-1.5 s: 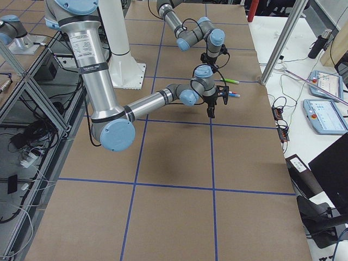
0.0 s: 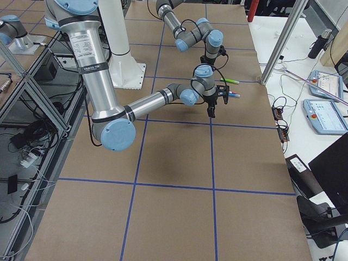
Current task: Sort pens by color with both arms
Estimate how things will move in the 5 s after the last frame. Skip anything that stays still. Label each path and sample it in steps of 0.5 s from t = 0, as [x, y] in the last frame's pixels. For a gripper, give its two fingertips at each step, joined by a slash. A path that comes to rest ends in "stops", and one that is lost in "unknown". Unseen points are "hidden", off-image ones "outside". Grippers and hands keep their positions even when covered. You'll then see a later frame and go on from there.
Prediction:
yellow marker pen: hidden hidden hidden hidden [229, 55] [232, 61] [235, 66] [233, 69] [231, 71] stops
robot's left gripper: [205, 71]/[207, 73] [206, 68]/[207, 69] [206, 59]/[208, 61] [212, 48]/[214, 50] [226, 49]/[228, 50] [233, 58]/[234, 59] [229, 63]/[230, 64] [227, 64]/[229, 65] [221, 53]/[224, 58] [210, 28]/[209, 35] [207, 11]/[203, 18]
robot's right gripper: [215, 105]/[213, 117] [215, 105]/[213, 117] [216, 105]/[214, 117] [217, 101]/[216, 113] [218, 96]/[216, 108] [217, 95]/[215, 108] [217, 96]/[215, 108] [217, 97]/[215, 109] [218, 96]/[216, 109] [222, 103]/[221, 115] [224, 124]/[227, 138]

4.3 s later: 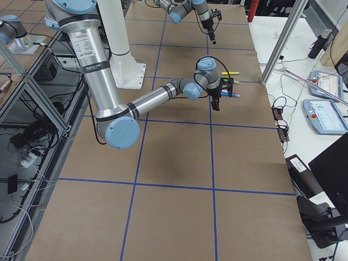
robot's left gripper: [215, 39]/[215, 45] [208, 18]/[205, 25] [202, 8]/[199, 14] [199, 6]/[197, 10] [198, 5]/[195, 10] [197, 5]/[194, 9] [197, 2]/[195, 6] stops
robot's right gripper: [220, 98]/[218, 110] [224, 113]/[225, 127] [222, 136]/[226, 153] [214, 146]/[219, 163] [212, 149]/[217, 166] [212, 150]/[216, 167] [210, 147]/[215, 165] [206, 149]/[211, 166] [206, 152]/[211, 170] [200, 155]/[204, 172] [198, 152]/[201, 170]

